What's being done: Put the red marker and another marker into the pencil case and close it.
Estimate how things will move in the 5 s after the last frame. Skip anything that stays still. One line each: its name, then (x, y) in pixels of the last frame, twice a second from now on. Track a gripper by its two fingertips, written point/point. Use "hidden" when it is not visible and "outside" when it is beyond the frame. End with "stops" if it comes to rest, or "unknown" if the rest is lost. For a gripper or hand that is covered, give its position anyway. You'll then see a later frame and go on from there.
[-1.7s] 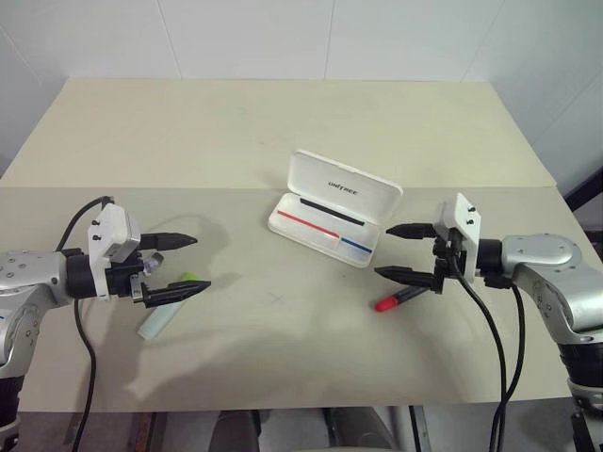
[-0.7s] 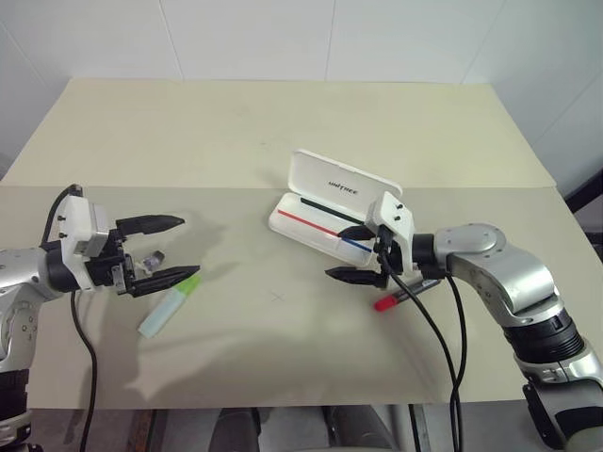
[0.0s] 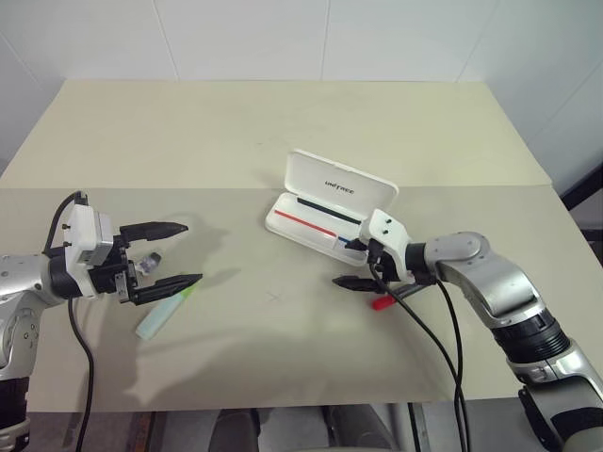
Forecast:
white pencil case: (333, 208) (320, 206) (307, 204) (300, 242) (294, 278) stops
black marker with red cap: (407, 293) (407, 293) (407, 293) (406, 292) (405, 290) (405, 290) (405, 290) (405, 290) (405, 290) (400, 282) (388, 254)
left gripper: (188, 228)/(204, 275) (192, 223)/(206, 271) (195, 218)/(209, 267) (190, 223)/(204, 273) (183, 229)/(198, 281) (187, 227)/(201, 278) (195, 225)/(209, 277) (202, 232)/(218, 283) (205, 238)/(223, 290) (207, 236)/(226, 287) (210, 228)/(227, 281)
right gripper: (344, 246)/(332, 280) (336, 251)/(329, 273) (329, 257)/(326, 266) (331, 287)/(329, 294) (333, 315)/(333, 322) (329, 300)/(336, 332) (351, 284)/(364, 332) (380, 273)/(393, 317) (395, 269)/(405, 304) (398, 270)/(401, 289) (389, 248)/(389, 259)

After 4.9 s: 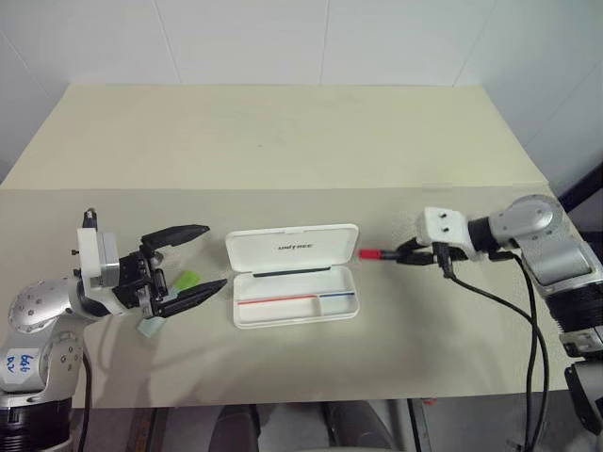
black marker with red cap: (395, 256) (361, 247) (326, 237) (306, 260) (303, 280) (302, 281) (302, 282) (302, 282) (302, 282) (304, 282) (311, 282)
green highlighter: (169, 306) (169, 306) (169, 306) (169, 306) (169, 306) (169, 306) (169, 306) (169, 306) (169, 305) (171, 302) (175, 286)
left gripper: (210, 228)/(228, 281) (210, 228)/(224, 281) (209, 229)/(221, 281) (211, 230)/(221, 282) (212, 235)/(223, 286) (210, 238)/(224, 289) (193, 245)/(216, 285) (174, 271)/(206, 298) (171, 288)/(200, 310) (168, 292)/(191, 309) (174, 277)/(190, 288)
right gripper: (396, 250)/(396, 261) (364, 240)/(364, 254) (332, 231)/(331, 247) (311, 254)/(311, 269) (303, 278)/(304, 291) (294, 263)/(304, 312) (318, 268)/(329, 322) (342, 263)/(352, 320) (354, 262)/(362, 315) (366, 260)/(370, 311) (371, 254)/(374, 305)

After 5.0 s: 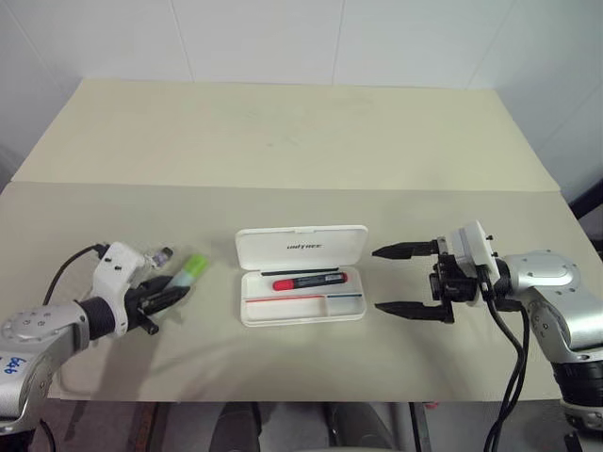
green highlighter: (175, 286) (221, 278) (267, 270) (294, 288) (293, 305) (291, 306) stops
left gripper: (174, 277)/(190, 288) (219, 269)/(231, 285) (263, 261)/(271, 281) (291, 278)/(296, 301) (293, 293)/(297, 315) (292, 296)/(294, 316) (297, 288)/(300, 320) (306, 273)/(309, 320) (284, 240)/(296, 288) (167, 205)/(201, 236) (153, 240)/(186, 263)
right gripper: (371, 254)/(374, 305) (381, 256)/(381, 305) (390, 257)/(388, 306) (395, 259)/(392, 307) (396, 260)/(392, 306) (398, 260)/(392, 306) (398, 259)/(392, 306) (397, 259)/(392, 305) (397, 256)/(392, 302) (399, 252)/(396, 298) (397, 249)/(394, 295)

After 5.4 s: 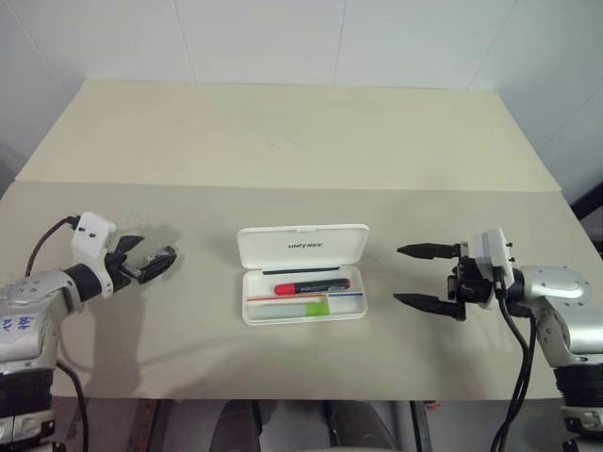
small clear purple stationery item: (162, 257) (161, 254) (182, 196) (284, 175) (353, 223) (375, 266) (360, 292) (349, 296) (342, 297) stops
left gripper: (145, 237)/(176, 254) (165, 248)/(175, 255) (185, 189)/(195, 198) (289, 167)/(296, 182) (359, 216)/(365, 232) (381, 259)/(387, 274) (365, 285)/(370, 298) (353, 288)/(360, 305) (351, 280)/(360, 318) (354, 269)/(363, 317) (337, 255)/(344, 298)
right gripper: (396, 250)/(393, 295) (395, 250)/(391, 296) (398, 248)/(394, 293) (411, 250)/(407, 297) (427, 257)/(425, 305) (430, 260)/(426, 307) stops

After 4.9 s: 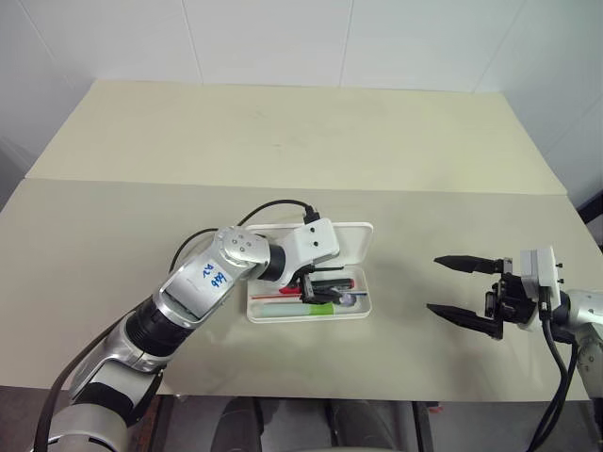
left gripper: (335, 252)/(343, 297) (343, 266)/(348, 306) (344, 260)/(347, 299) (342, 247)/(348, 292) (340, 235)/(350, 284) (298, 224)/(309, 272) (246, 219)/(261, 263) (225, 215)/(242, 258) (216, 206)/(235, 248) (218, 206)/(228, 231) (225, 193)/(226, 201)
right gripper: (433, 260)/(426, 305) (432, 262)/(425, 306) (432, 262)/(425, 306) (405, 268)/(400, 315) (377, 274)/(375, 325) (345, 276)/(348, 328) (334, 288)/(340, 336) (333, 283)/(340, 330) (349, 254)/(354, 305) (371, 242)/(372, 292) (396, 239)/(392, 287)

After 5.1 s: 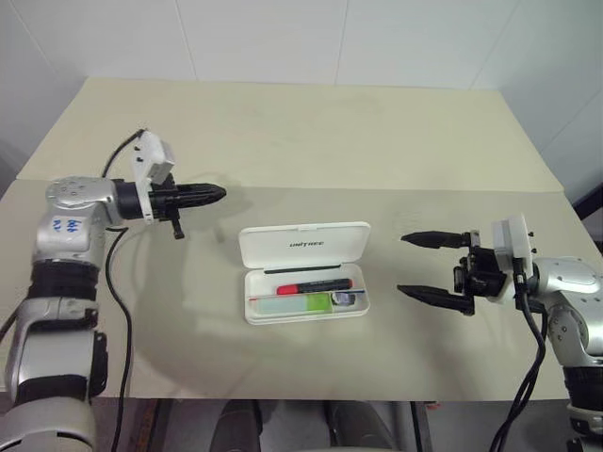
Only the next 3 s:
white pencil case: (306, 273) (308, 280) (310, 288) stops
left gripper: (226, 190)/(226, 195) (260, 225)/(259, 229) (288, 257)/(286, 262) (292, 290)/(290, 294) (304, 291)/(302, 295) (306, 275)/(305, 282) (262, 262)/(263, 276)
right gripper: (400, 238)/(396, 286) (412, 236)/(408, 286) (424, 234)/(421, 285) (421, 234)/(417, 286) (417, 237)/(411, 288) (416, 234)/(409, 284) (414, 226)/(408, 275)

